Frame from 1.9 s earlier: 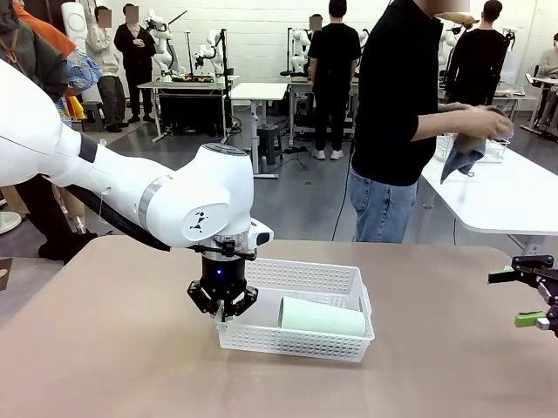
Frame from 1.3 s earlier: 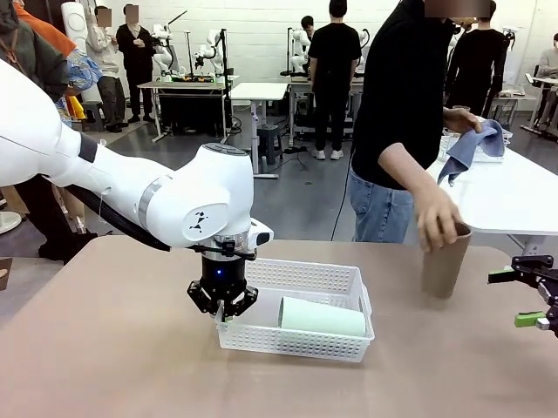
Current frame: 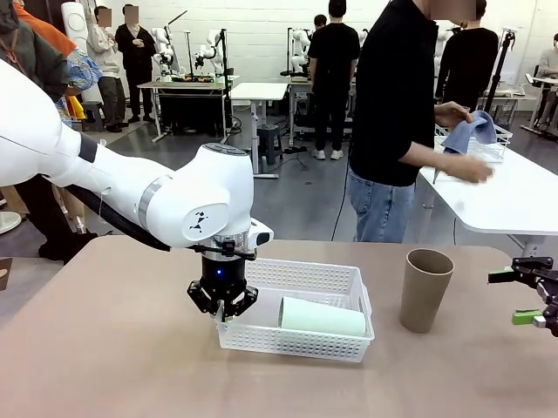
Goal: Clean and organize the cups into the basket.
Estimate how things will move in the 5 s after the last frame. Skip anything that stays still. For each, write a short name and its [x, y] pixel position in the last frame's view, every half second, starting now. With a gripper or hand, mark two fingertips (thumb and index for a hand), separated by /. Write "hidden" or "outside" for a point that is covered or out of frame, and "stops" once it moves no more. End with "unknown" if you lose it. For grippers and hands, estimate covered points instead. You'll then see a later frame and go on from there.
brown cup: hidden hidden hidden hidden hidden hidden [460, 113] [454, 117] [470, 96] [470, 97] [470, 102]
blue cloth: [469, 134] [448, 133] [442, 133] [448, 134] [467, 135] [468, 140] [466, 144] [466, 143] [473, 134] [478, 120] [478, 119]
hand on the left: [484, 164]/[493, 172] [464, 126]/[469, 137] [459, 111]/[462, 122] [465, 111]/[467, 122] [473, 116]/[477, 126] [470, 115]/[476, 125] [466, 113]/[472, 121] [462, 112]/[469, 119] [461, 107]/[471, 113] [457, 101]/[472, 105] [457, 102]/[473, 106]
hand on the right: [467, 113]/[472, 122] [449, 106]/[456, 113] [447, 101]/[454, 107] [458, 97]/[463, 103] [475, 92]/[477, 98] [478, 91]/[480, 97] [473, 93]/[477, 100] [460, 101]/[464, 108] [468, 79]/[474, 88] [452, 92]/[460, 100] [448, 98]/[456, 105]
robot's right gripper: [490, 280]/[513, 318] [480, 280]/[491, 305] [449, 270]/[459, 293] [441, 273]/[451, 297] [441, 273]/[451, 297] [432, 275]/[445, 299] [425, 281]/[440, 305] [415, 289]/[432, 313] [410, 292]/[430, 317] [400, 293]/[421, 319] [401, 299]/[412, 313]

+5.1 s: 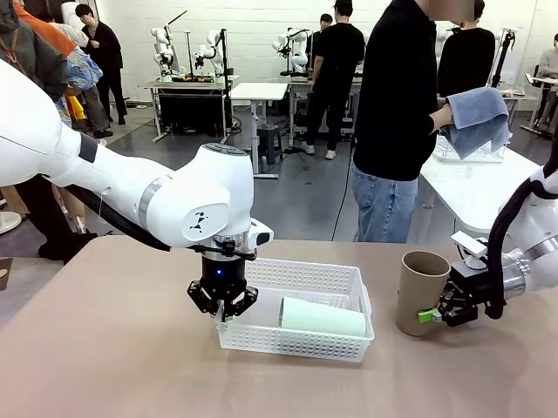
brown cup: [421, 293] [430, 271] [457, 227] [463, 215] [464, 211] [430, 220] [365, 255] [345, 258] [325, 254] [325, 254] [319, 266]
robot's right gripper: [403, 304]/[407, 309] [411, 271]/[422, 290] [438, 232]/[444, 249] [443, 214]/[447, 231] [442, 216]/[446, 233] [417, 224]/[417, 248] [373, 267]/[373, 294] [350, 259]/[353, 282] [332, 259]/[334, 280] [333, 258]/[335, 279] [325, 267]/[327, 289]

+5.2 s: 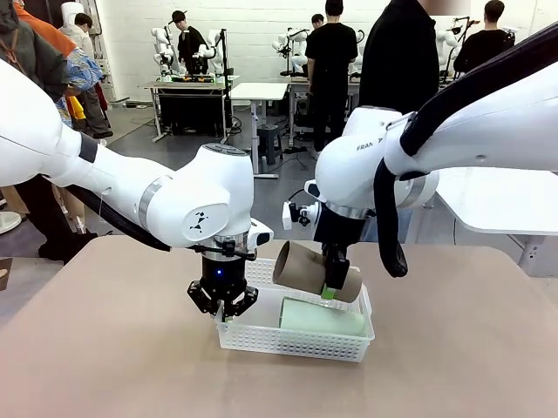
brown cup: [316, 273] [319, 284] [315, 292] stops
brown cup: hidden hidden hidden hidden hidden [449, 111] [453, 108] [459, 121] [448, 197] [433, 260] [423, 294]
blue cloth: hidden hidden hidden [469, 109] hidden [463, 120] [462, 133] [469, 141] [469, 145] [466, 148] [463, 149]
hand on the left: outside outside outside outside outside [463, 97]/[473, 105] [477, 97]/[487, 105] [480, 110]/[489, 118] [469, 182]/[469, 197] [449, 230]/[444, 252] [444, 240]/[442, 264]
hand on the right: outside outside outside outside outside [440, 103]/[447, 111] [444, 101]/[452, 108] [453, 105]/[462, 110] [468, 121]/[472, 131] stops
robot's right gripper: [323, 275]/[325, 297] [325, 287]/[327, 308] [322, 288]/[325, 311] [320, 285]/[323, 308] [353, 260]/[359, 286] [464, 258]/[485, 290] [491, 270]/[517, 297] stops

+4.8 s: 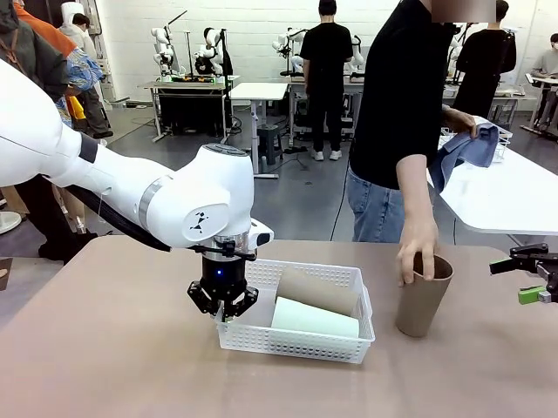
blue cloth: [464, 150] [462, 148] [452, 142] [431, 139] [438, 139] [453, 142] [475, 155] [477, 154] [471, 157] [502, 147] [479, 182]
hand on the left: [435, 254]/[429, 279] [458, 219]/[462, 241] [469, 147]/[477, 156] [449, 109]/[453, 119] [462, 106]/[467, 115] [484, 99]/[488, 103] [514, 92]/[519, 98] [509, 85]/[514, 91] [526, 98]/[530, 104] [534, 121]/[536, 130] [498, 177]/[499, 190]
hand on the right: [473, 125]/[474, 138] [470, 120]/[472, 131] [457, 111]/[461, 121] [435, 104]/[444, 110] [442, 103]/[451, 107] [453, 109]/[458, 116] [468, 129]/[465, 138] [472, 129]/[474, 137] [470, 125]/[478, 131] [488, 103]/[491, 109] [453, 136]/[455, 145]
robot's right gripper: [492, 270]/[519, 297] [492, 270]/[519, 297] [492, 272]/[518, 298] [476, 278]/[498, 301] [447, 289]/[463, 310] [437, 283]/[454, 305] [424, 284]/[441, 308] [419, 291]/[440, 316] [415, 294]/[437, 320] [403, 295]/[425, 320] [406, 309]/[413, 317]

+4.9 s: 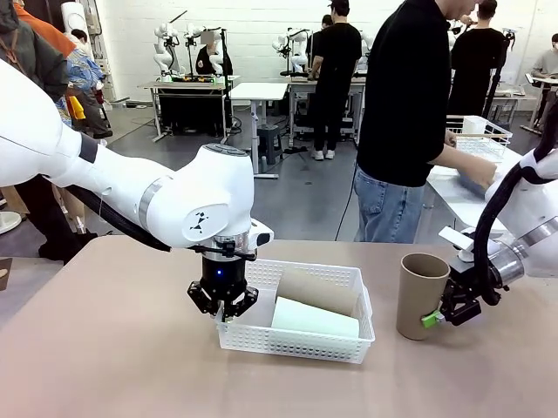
brown cup: [421, 296] [434, 279] [458, 251] [473, 234] [470, 232] [418, 214] [378, 239] [359, 257] [348, 261] [350, 262] [342, 264]
blue cloth: [479, 181] [481, 184] [486, 185] [486, 176] [491, 180] [497, 189] stops
hand on the left: [493, 174]/[493, 188] [518, 187]/[525, 197] [504, 183]/[510, 190] [480, 172]/[484, 180] [497, 174]/[503, 181] [516, 183]/[525, 189] [501, 182]/[509, 191] [462, 194]/[465, 202] [410, 215]/[406, 222] [401, 217]/[404, 225] [407, 217]/[409, 225]
hand on the right: [453, 136]/[455, 145] outside outside [477, 144]/[480, 155] outside outside [480, 165]/[487, 173] outside outside outside outside
robot's right gripper: [407, 313]/[408, 314] [410, 296]/[426, 314] [439, 262]/[453, 276] [453, 243]/[469, 257] [451, 246]/[466, 260] [411, 227]/[422, 251] [377, 252]/[378, 274] [377, 261]/[378, 285] [360, 263]/[362, 287] [364, 265]/[365, 289] [357, 263]/[358, 287]

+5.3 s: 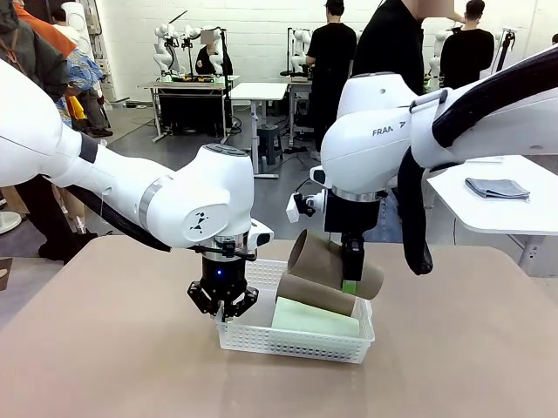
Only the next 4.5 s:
brown cup: [334, 266] [326, 279] [324, 285] stops
hand on the left: [417, 216]/[415, 225] [425, 231]/[417, 238] [424, 231]/[417, 236] [421, 226]/[417, 231] stops
robot's right gripper: [347, 267]/[347, 291] [339, 279]/[339, 301] [334, 284]/[333, 307] [336, 279]/[336, 304] [342, 271]/[342, 297] [416, 251]/[424, 283] [491, 257]/[505, 294] [512, 289]/[537, 325] stops

